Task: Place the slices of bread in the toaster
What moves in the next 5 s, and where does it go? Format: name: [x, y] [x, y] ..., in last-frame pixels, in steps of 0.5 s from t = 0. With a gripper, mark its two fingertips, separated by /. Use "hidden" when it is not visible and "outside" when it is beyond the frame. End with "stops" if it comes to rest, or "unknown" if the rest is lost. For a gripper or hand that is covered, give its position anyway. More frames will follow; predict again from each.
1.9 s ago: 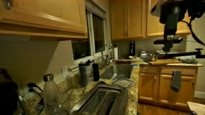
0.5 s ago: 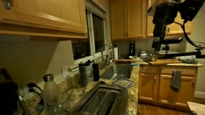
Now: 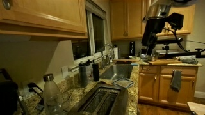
gripper: [148, 55]/[144, 54] [145, 58]/[140, 58] [139, 57]/[134, 58] [132, 61]/[127, 62] [128, 63]/[123, 65] [123, 66]/[118, 66] [120, 69]/[115, 70] [120, 70]/[115, 70] [118, 72]/[112, 73] [118, 75]/[113, 76] [118, 77]/[113, 79]

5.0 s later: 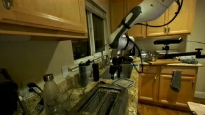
gripper: [118, 77]/[113, 79] [118, 78]/[113, 80] [118, 80]/[112, 82] [117, 82]/[112, 84] [114, 82]/[109, 85] [113, 82]/[107, 85] [112, 82]/[106, 85] [113, 80]/[107, 83] [113, 82]/[108, 85] [113, 83]/[109, 86] [111, 85]/[110, 85]

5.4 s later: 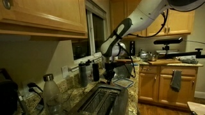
slice of bread: [111, 86] [110, 85] [110, 85] [110, 84] [110, 84] [109, 83] [108, 79] [106, 76] [106, 74] [107, 72] [105, 69]
gripper: [110, 84]/[109, 84] [109, 82]/[108, 82] [109, 81]/[108, 82] [110, 81]/[109, 81] [109, 80]/[108, 81] [108, 78]/[107, 79] [106, 74]/[105, 74] [105, 71]/[104, 72] [107, 70]/[106, 71] [106, 67]/[105, 67] [105, 64]/[105, 64]

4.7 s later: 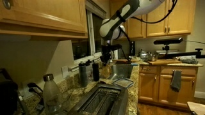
slice of bread: [106, 71] [105, 69] [104, 66] [104, 67] [103, 66] [101, 67] [101, 68] [100, 67] [99, 68] [99, 71] [98, 74]
gripper: [106, 65]/[105, 66] [105, 63]/[104, 64] [103, 60]/[102, 61] [103, 61]/[102, 61] [102, 61]/[101, 61] [99, 60]/[98, 61] [99, 62]/[98, 62] [98, 61]/[97, 61] [96, 61]/[95, 61] [94, 61]/[94, 62] [93, 66]/[93, 67]

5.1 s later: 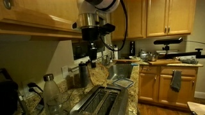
slice of bread: [98, 75] [101, 76] [103, 77] [101, 77] [99, 80] [97, 83] [96, 87] [95, 91] [95, 95] [96, 101] [96, 104]
gripper: [93, 67]/[93, 67] [95, 68]/[96, 69] [99, 70]/[100, 70] [96, 70]/[98, 71] [93, 71]/[94, 71] [91, 75]/[93, 76] [90, 79]/[92, 80] [89, 84]/[91, 85] [90, 87]/[92, 88] [88, 86]/[95, 88] [86, 81]/[99, 84]

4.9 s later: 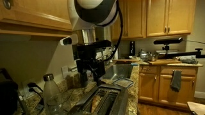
gripper: [86, 81]/[98, 85] [89, 76]/[98, 80] [92, 71]/[96, 75] [97, 71]/[98, 76] [101, 71]/[99, 75] [103, 71]/[99, 74] [106, 71]/[101, 74] [109, 74]/[103, 77] [110, 78]/[104, 82] [108, 81]/[106, 83] [108, 83]/[108, 83]

